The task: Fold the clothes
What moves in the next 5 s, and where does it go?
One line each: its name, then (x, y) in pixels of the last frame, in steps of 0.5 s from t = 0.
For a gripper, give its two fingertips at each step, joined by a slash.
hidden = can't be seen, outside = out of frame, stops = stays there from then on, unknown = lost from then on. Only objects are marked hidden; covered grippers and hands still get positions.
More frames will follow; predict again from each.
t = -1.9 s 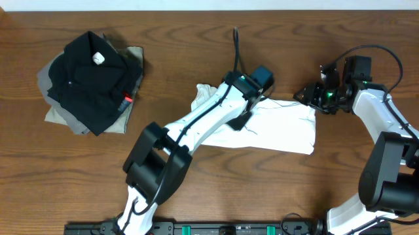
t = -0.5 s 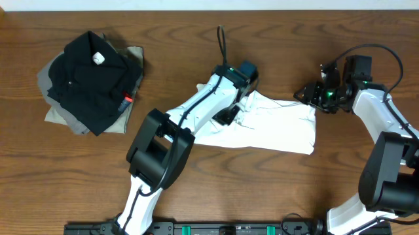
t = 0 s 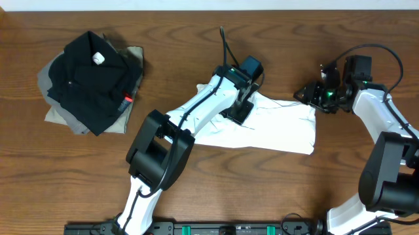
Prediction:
white garment: (252, 122) (252, 122) (252, 122) (248, 123) (242, 124) (236, 125) stops
robot's left gripper: (229, 112)/(241, 120) (227, 103)/(240, 111) (235, 112)/(247, 121) (239, 113)/(245, 119) (238, 120)/(238, 121) (213, 124)/(214, 125) (209, 123)/(209, 124) (212, 120)/(220, 125) (227, 137)/(227, 137) (181, 126)/(182, 127) (232, 118)/(233, 118)
robot's right gripper: (294, 95)/(305, 100) (295, 95)/(306, 100) (295, 95)/(306, 100) (295, 95)/(306, 101) (295, 95)/(306, 101) (295, 95)/(306, 101) (292, 102)/(292, 102) (279, 123)/(279, 123) stops

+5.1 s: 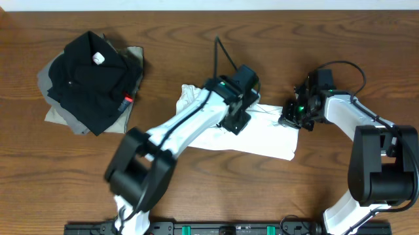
white garment: (234, 125) (234, 125) (234, 125) (234, 125) (234, 125) (244, 122) (252, 120) (254, 120) (255, 121) (262, 122) (263, 123)
robot's left gripper: (234, 123)/(235, 124) (201, 127)/(202, 128) (182, 125)/(183, 126) (200, 98)/(207, 101) (209, 114)/(215, 115) (208, 117)/(213, 118) (206, 116)/(211, 117) (201, 112)/(207, 113) stops
robot's right gripper: (280, 121)/(280, 121) (280, 121)/(280, 121) (278, 119)/(280, 120) (275, 106)/(281, 107) (284, 124)/(287, 125) (297, 121)/(297, 121) (294, 106)/(301, 109) (250, 115)/(264, 114) (251, 121)/(255, 120) (265, 122)/(268, 121) (253, 119)/(275, 116)

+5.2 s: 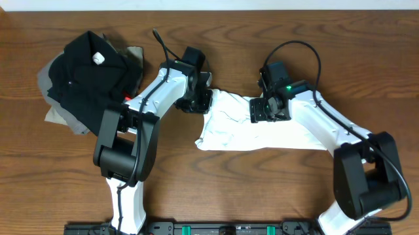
white garment: (263, 123) (262, 124) (261, 125) (261, 125) (262, 127) (262, 127) (262, 127) (272, 128) (284, 128) (289, 127) (281, 126)
robot's left gripper: (202, 111)/(208, 111) (218, 114)/(224, 114) (240, 124)/(245, 125) (242, 126)/(242, 127) stops
robot's right gripper: (251, 115)/(272, 114) (260, 118)/(264, 118) (262, 119)/(262, 119) (262, 119)/(262, 119) (263, 121)/(263, 121) (269, 114)/(269, 114) (302, 116)/(302, 116) (343, 116)/(343, 116) (382, 119)/(382, 119) (393, 104)/(393, 104) (344, 107)/(344, 107)

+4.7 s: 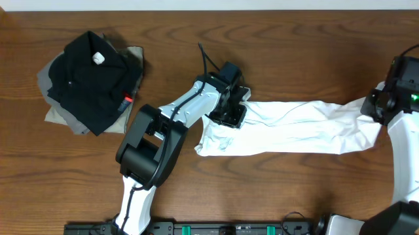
white garment: (289, 126) (275, 127) (269, 127) (269, 127) (267, 128) (265, 129) (260, 129) (255, 130) (237, 124) stops
robot's left gripper: (240, 125)/(240, 125) (240, 125)/(240, 125) (238, 124)/(239, 124) (235, 122)/(242, 124) (214, 107)/(228, 109) (191, 114)/(211, 113) (203, 126)/(221, 120) (226, 129)/(226, 129) (192, 97)/(193, 97) (231, 110)/(231, 111) (253, 117)/(267, 123)
robot's right gripper: (380, 109)/(381, 109) (319, 111)/(319, 110) (283, 121)/(285, 120) (272, 121)/(283, 116) (289, 114)/(289, 114) (257, 119)/(257, 119) (275, 93)/(276, 93) (278, 90)/(278, 90) (287, 85)/(287, 85) (291, 84)/(292, 84) (293, 88)/(295, 88)

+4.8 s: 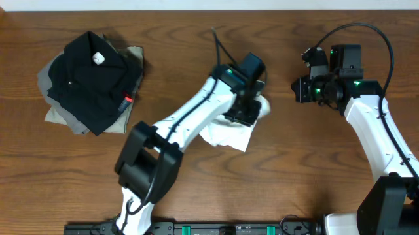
robot's left gripper: (245, 118)/(254, 122) (234, 109)/(248, 114) (207, 100)/(222, 102) (207, 100)/(222, 102) (206, 99)/(221, 102) (205, 99)/(221, 102) (201, 105)/(220, 109) (198, 122)/(206, 124) (190, 123)/(203, 127) (193, 96)/(218, 100) (210, 106)/(224, 110)
robot's right gripper: (292, 86)/(294, 86) (288, 97)/(299, 97) (257, 108)/(270, 103) (251, 116)/(253, 113) (251, 102)/(251, 102) (248, 94)/(249, 94) (255, 98)/(261, 94) (251, 110)/(251, 110) (252, 114)/(254, 113) (252, 101)/(258, 98) (253, 101)/(257, 99)

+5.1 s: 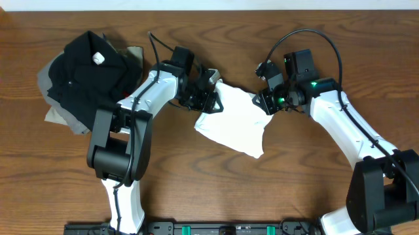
white garment: (234, 119) (223, 109) (152, 86) (97, 67) stops
robot's left gripper: (213, 107)/(222, 110) (205, 97)/(206, 97) (86, 58)/(87, 58) (58, 96)/(73, 84) (61, 69)/(99, 73) (88, 93)/(130, 102) stops
robot's right gripper: (253, 101)/(257, 99) (253, 101)/(256, 99) (252, 93)/(255, 91) (252, 93)/(255, 91) (265, 72)/(289, 60) (305, 75)/(347, 58) (302, 91)/(341, 76) (316, 101)/(360, 93) (315, 125)/(360, 118) (304, 126)/(345, 120) (297, 134)/(333, 127)

